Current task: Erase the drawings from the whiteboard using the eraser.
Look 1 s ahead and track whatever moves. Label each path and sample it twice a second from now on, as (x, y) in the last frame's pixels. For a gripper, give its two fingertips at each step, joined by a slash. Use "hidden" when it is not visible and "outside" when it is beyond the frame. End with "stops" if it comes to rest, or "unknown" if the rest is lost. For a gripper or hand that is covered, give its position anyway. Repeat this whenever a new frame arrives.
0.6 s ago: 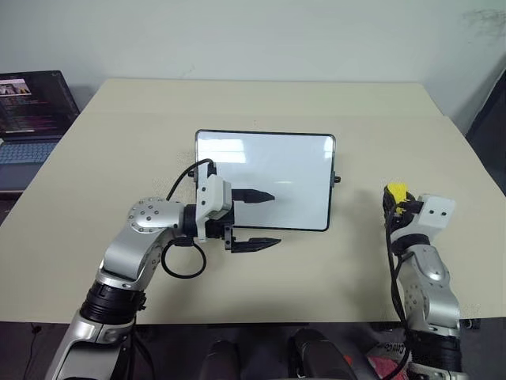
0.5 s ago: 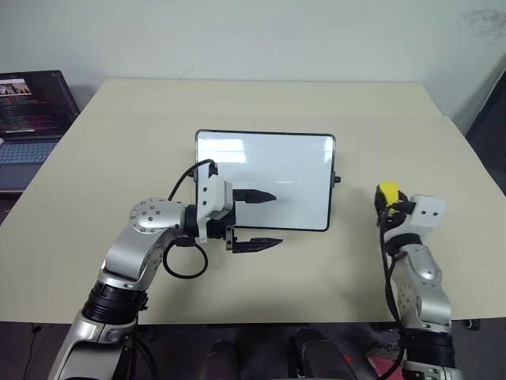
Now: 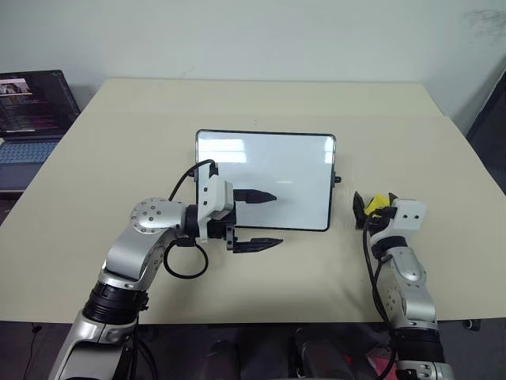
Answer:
left gripper: (277, 198)/(284, 240) (230, 186)/(251, 215) (183, 198)/(215, 213)
right gripper: (356, 192)/(390, 192) (362, 198)/(403, 194) (359, 233)/(395, 226)

